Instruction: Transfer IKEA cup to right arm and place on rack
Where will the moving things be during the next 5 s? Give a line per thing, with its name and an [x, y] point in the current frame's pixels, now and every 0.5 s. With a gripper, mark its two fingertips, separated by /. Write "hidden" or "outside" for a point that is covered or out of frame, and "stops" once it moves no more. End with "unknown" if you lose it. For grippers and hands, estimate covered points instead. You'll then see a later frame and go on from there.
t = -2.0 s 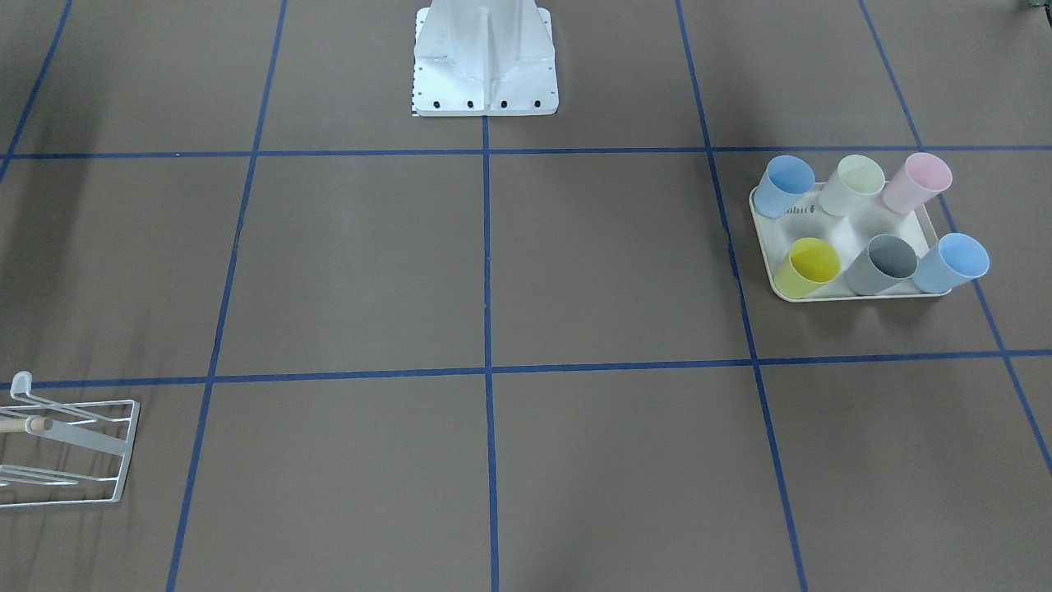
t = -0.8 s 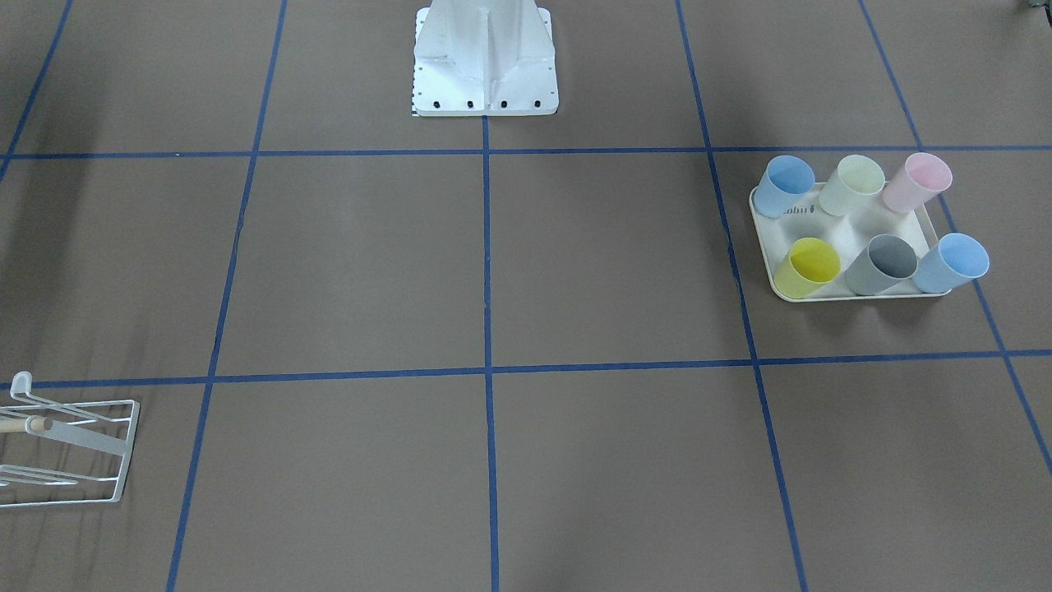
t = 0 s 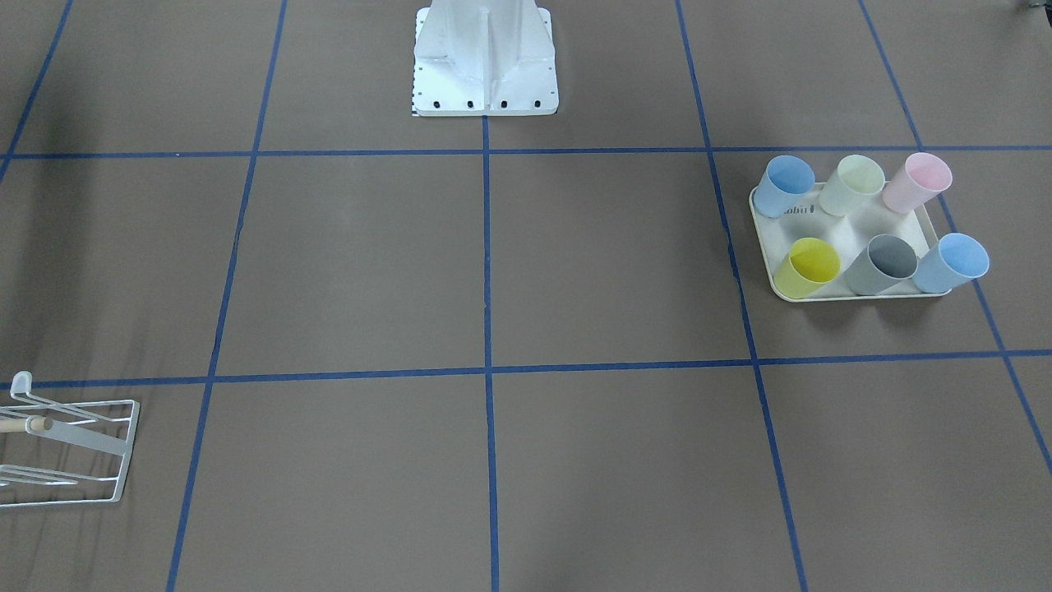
robot's left gripper: outside outside outside outside outside/[1039, 235] outside/[1009, 247] [1050, 278]/[984, 256] [1027, 281]/[965, 260] [993, 279]/[982, 275] [992, 279]/[980, 274] [991, 280]/[973, 273]
robot's right gripper: outside outside outside outside [41, 146]/outside [88, 156]/[9, 182] [91, 158]/[12, 185] [90, 161]/[12, 187] stops

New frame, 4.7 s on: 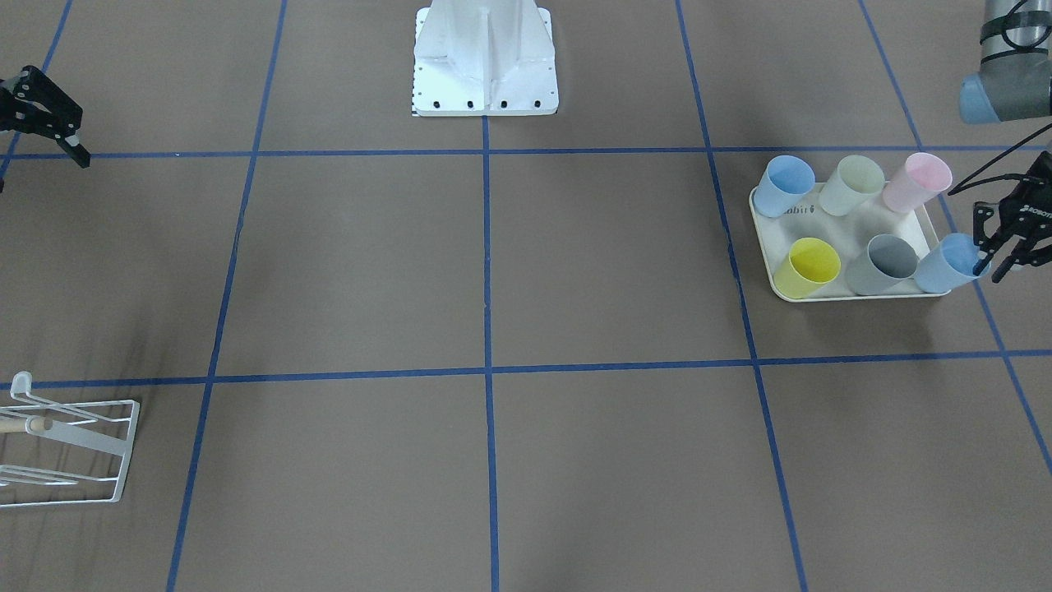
light blue cup: [948, 263] [947, 262] [947, 262] [954, 263] [961, 264] [971, 255] [981, 243] [905, 197] [803, 142] [702, 87] [625, 74]
robot's left gripper: [994, 280]/[977, 273] [988, 280]/[970, 273] [982, 279]/[966, 273] [972, 274]/[969, 273] [979, 268]/[977, 267] outside/[1050, 266] [1039, 248]/[1037, 247] [985, 198]/[984, 197] [853, 142]/[852, 141] [738, 108]/[737, 106] [663, 93]/[663, 91]
robot's right gripper: [87, 164]/[8, 190] [83, 168]/[3, 192] [81, 169]/[1, 193] [82, 169]/[1, 193] [83, 169]/[2, 193] [88, 169]/[6, 195] [131, 163]/[49, 198] [179, 184]/[105, 232] [260, 169]/[204, 229] [399, 140]/[358, 198] [476, 88]/[448, 147]

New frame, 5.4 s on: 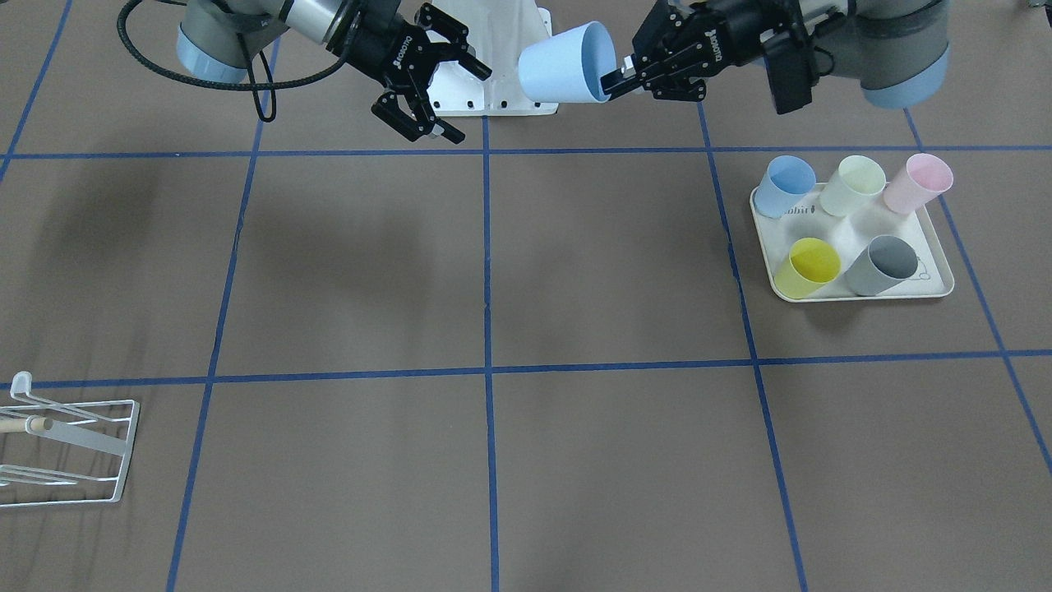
light blue cup: [567, 66] [528, 61] [512, 69] [501, 78] [498, 80] [495, 82] [495, 82] [494, 81] [494, 80] [480, 91] [455, 114]
robot's left gripper: [606, 91]/[605, 90] [562, 87]/[561, 85] [542, 93]/[541, 92] [537, 102]/[536, 100] [533, 105]/[533, 104] [532, 106]/[531, 105] [531, 107]/[530, 106] [530, 106]/[529, 105] [530, 106]/[529, 104] [551, 118]/[524, 78] [613, 147]/[582, 101]
robot's right gripper: [488, 79]/[463, 138] [497, 74]/[473, 132] [498, 72]/[474, 131] [498, 70]/[475, 128] [499, 72]/[475, 128] [500, 73]/[479, 125] [501, 75]/[481, 124] [501, 78]/[483, 122] [501, 79]/[485, 119] [500, 79]/[483, 120] [471, 107]/[449, 147]

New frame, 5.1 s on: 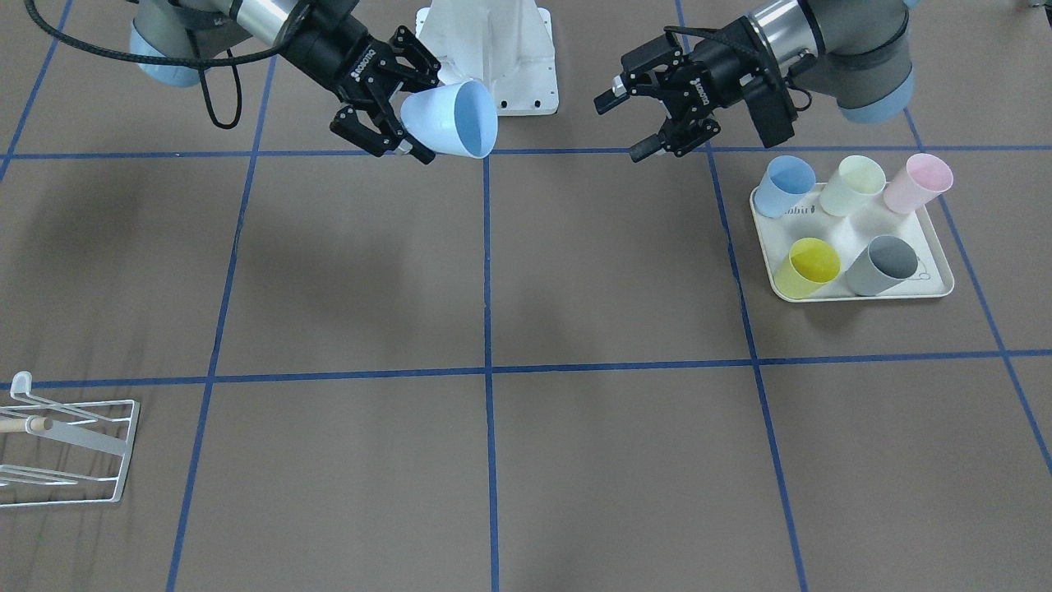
light blue cup: [450, 118] [307, 199] [166, 278] hidden hidden hidden hidden hidden hidden hidden hidden
robot's left gripper: [630, 155]/[598, 110] [722, 196]/[684, 155] [797, 204]/[754, 162] [808, 202]/[765, 160] stops
robot's right gripper: [459, 117]/[436, 157] [351, 186]/[316, 227] [178, 264]/[129, 304] outside outside outside outside outside outside outside outside

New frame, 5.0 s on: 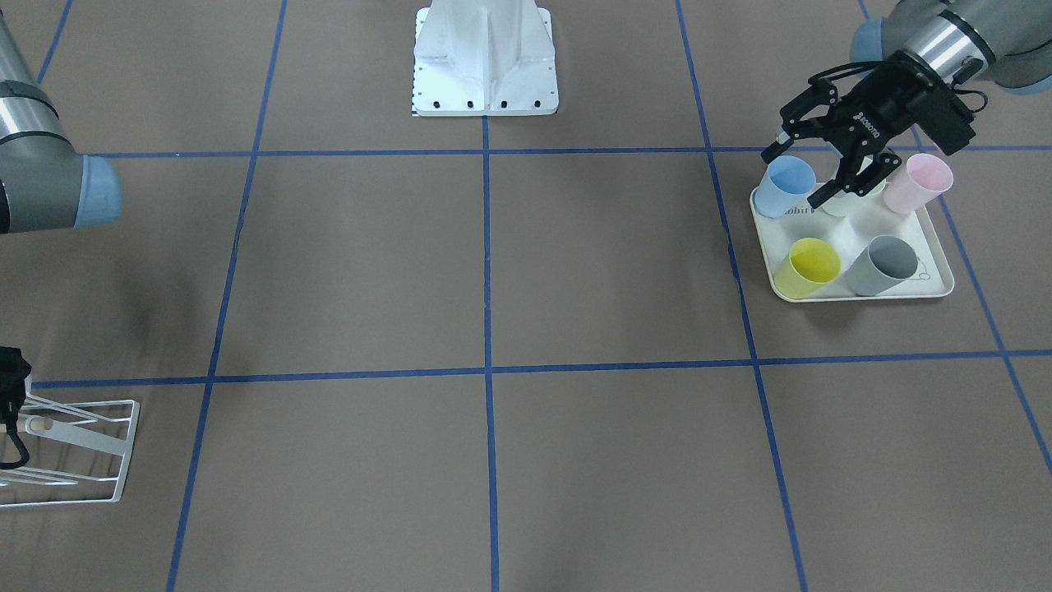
robot's left gripper: [808, 203]/[765, 162] [808, 203]/[765, 162] [807, 203]/[764, 162] [807, 202]/[764, 161] [810, 202]/[766, 161] [871, 212]/[819, 170] [936, 211]/[875, 175] [989, 240]/[920, 216] [962, 272]/[899, 249] [940, 277]/[886, 255] [905, 269]/[900, 267]
robot's right gripper: outside outside outside outside outside outside [161, 228]/[74, 269] [278, 189]/[207, 231] [295, 183]/[226, 226] stops

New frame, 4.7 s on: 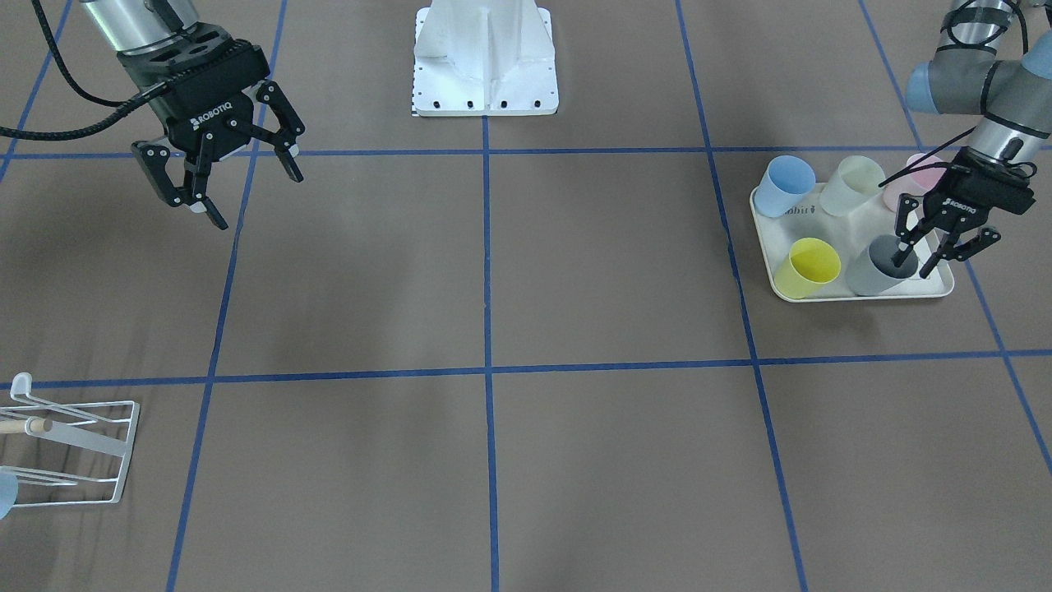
grey cup: [881, 265] [869, 253] [903, 227] [920, 191] [821, 114] [715, 70] [599, 61] [531, 60] [512, 68] [507, 75] [501, 81]
robot's left gripper: [929, 277]/[892, 262] [897, 264]/[895, 263] [951, 252]/[949, 251] [974, 199]/[972, 198] [889, 120]/[888, 119] [732, 92]/[731, 90] [606, 79]/[605, 77] [557, 86]/[556, 84] [543, 93]/[542, 92] [533, 99]/[532, 97] [532, 105]/[531, 103]
robot's right gripper: [296, 183]/[228, 226] [297, 182]/[229, 225] [299, 182]/[232, 225] [325, 170]/[263, 216] [386, 140]/[337, 191] [452, 118]/[416, 169] [487, 94]/[458, 145] [495, 79]/[469, 130] [499, 72]/[473, 124] stops

